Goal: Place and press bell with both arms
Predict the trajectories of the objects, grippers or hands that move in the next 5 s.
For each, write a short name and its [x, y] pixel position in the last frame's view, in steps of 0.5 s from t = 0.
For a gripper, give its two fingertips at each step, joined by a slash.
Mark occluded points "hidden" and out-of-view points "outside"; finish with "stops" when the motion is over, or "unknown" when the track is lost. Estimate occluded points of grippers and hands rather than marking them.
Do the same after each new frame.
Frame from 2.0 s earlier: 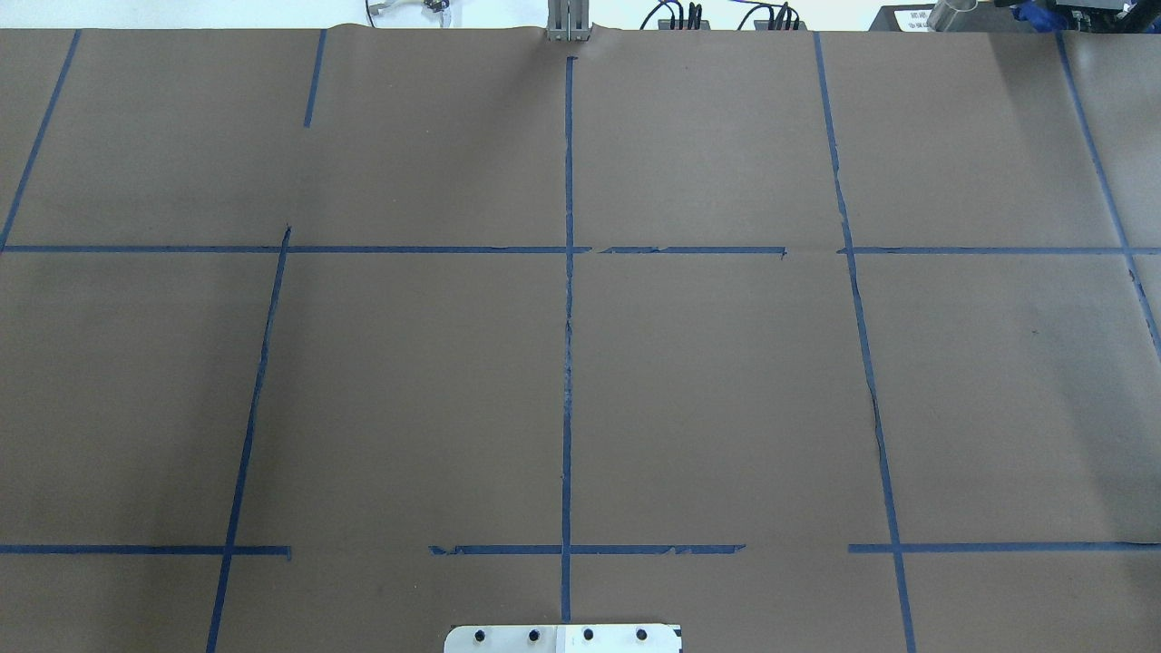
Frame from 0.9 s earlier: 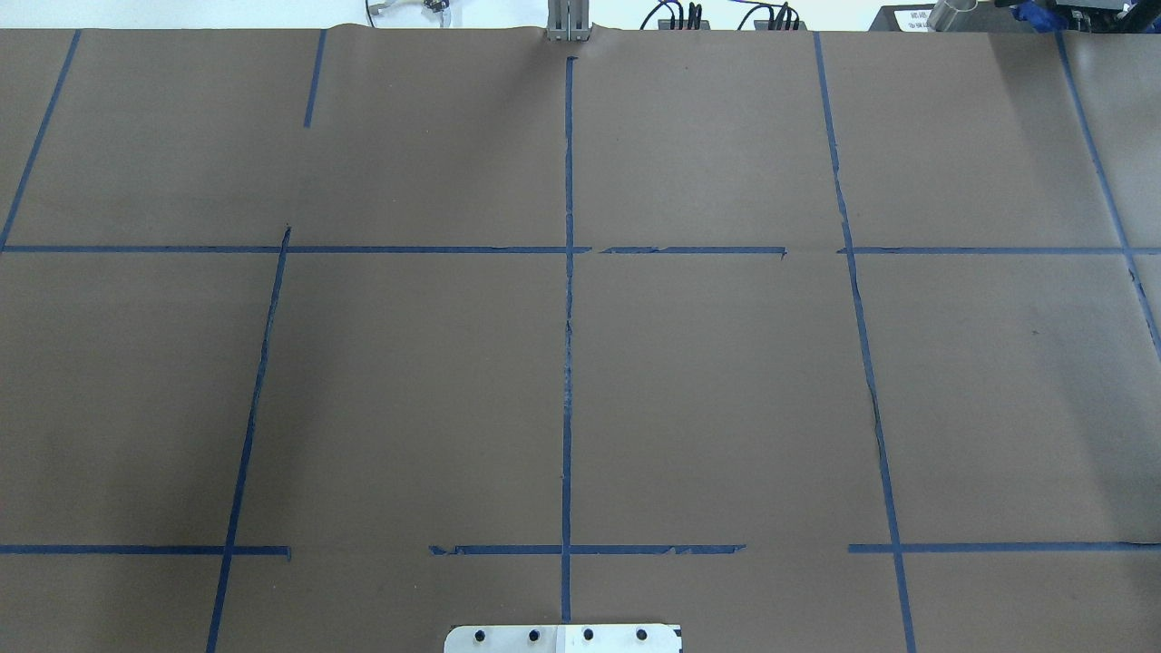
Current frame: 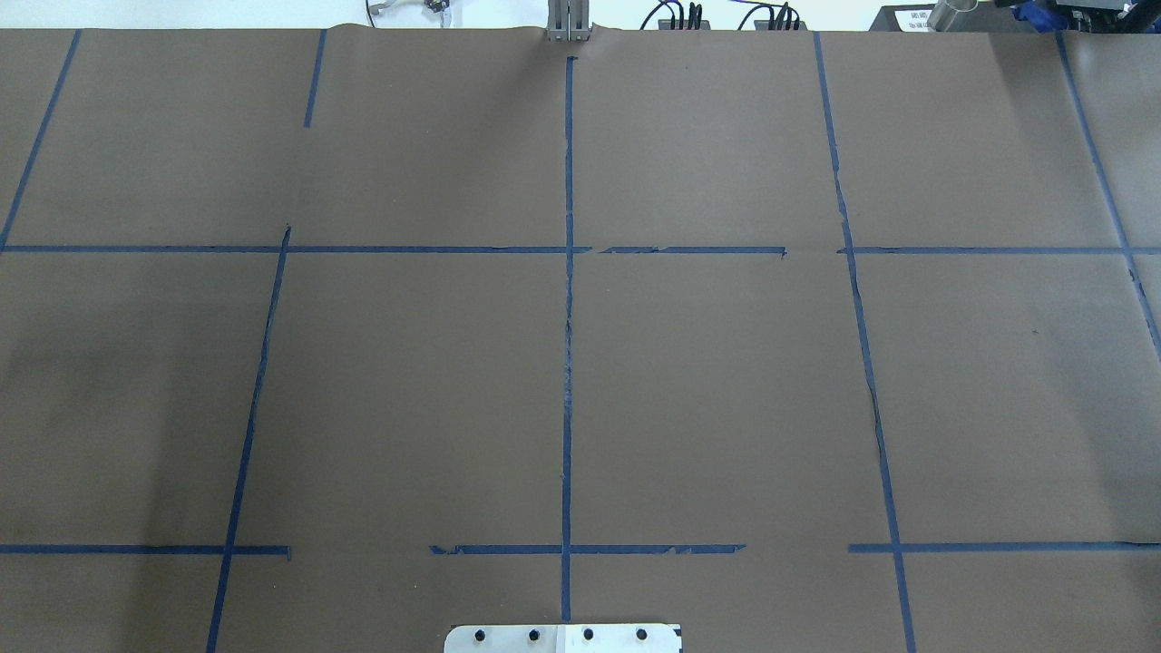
blue desk bell: hidden hidden hidden hidden hidden hidden [154, 379] [313, 355] [471, 300] [551, 257] [568, 247]
robot's left gripper: outside outside outside outside outside outside [78, 395]/[119, 395] [296, 363]/[341, 354] [463, 308]/[509, 294] [549, 256]/[589, 240] [543, 252]/[603, 229]

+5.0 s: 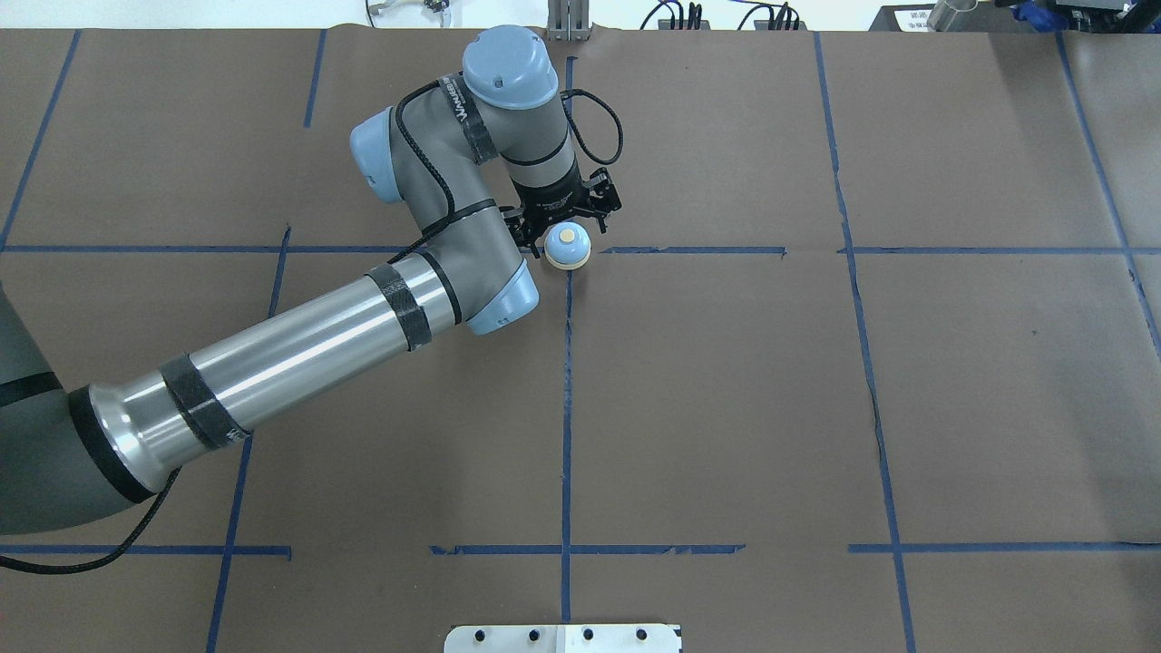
robot's left gripper: [543, 252]/[603, 229] [520, 236]/[582, 214] [376, 236]/[444, 230] [120, 230]/[193, 240] outside outside outside outside stops
robot's right gripper: outside outside outside [1023, 274]/[1084, 264] [754, 282]/[821, 278] [562, 266]/[631, 268] [522, 243]/[548, 245] [562, 215]/[562, 215] [569, 222]/[569, 222] [568, 236]/[568, 236] [561, 224]/[561, 224]

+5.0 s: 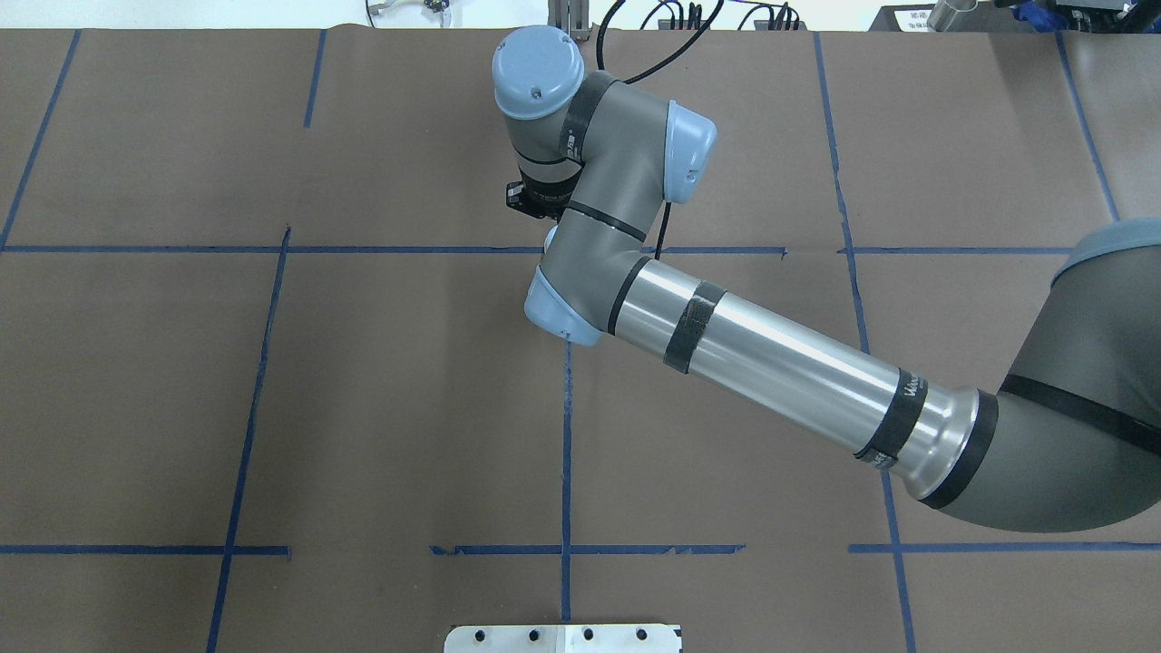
robot's right gripper: [561, 224]/[561, 224] [589, 191]/[589, 191] [775, 196]/[775, 196] [1011, 237]/[1012, 237] outside outside stops

